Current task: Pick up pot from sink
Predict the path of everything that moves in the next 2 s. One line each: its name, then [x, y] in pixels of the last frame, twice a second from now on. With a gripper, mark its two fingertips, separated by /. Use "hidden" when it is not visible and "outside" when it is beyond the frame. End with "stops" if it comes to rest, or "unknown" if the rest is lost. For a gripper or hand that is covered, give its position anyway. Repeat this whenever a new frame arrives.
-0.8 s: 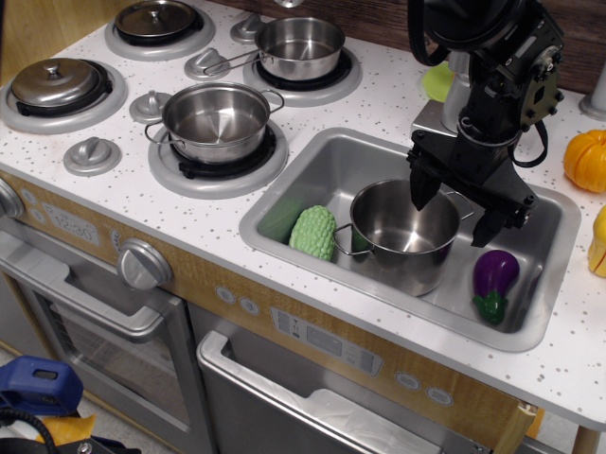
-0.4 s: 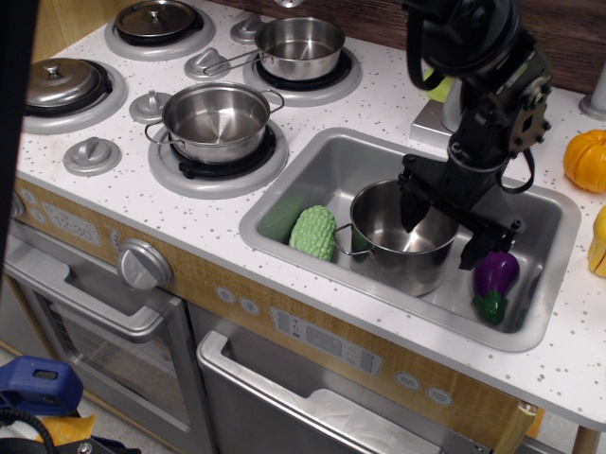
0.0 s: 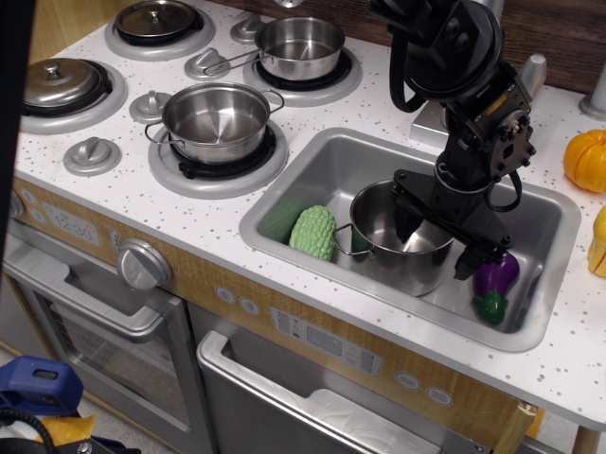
tall steel pot: [403, 236] [403, 236] [397, 238] [384, 232] [384, 193]
black gripper: [403, 242]/[458, 279] [409, 254]/[450, 281] [414, 264]/[438, 280] [417, 262]/[426, 268] [423, 221]/[433, 228]

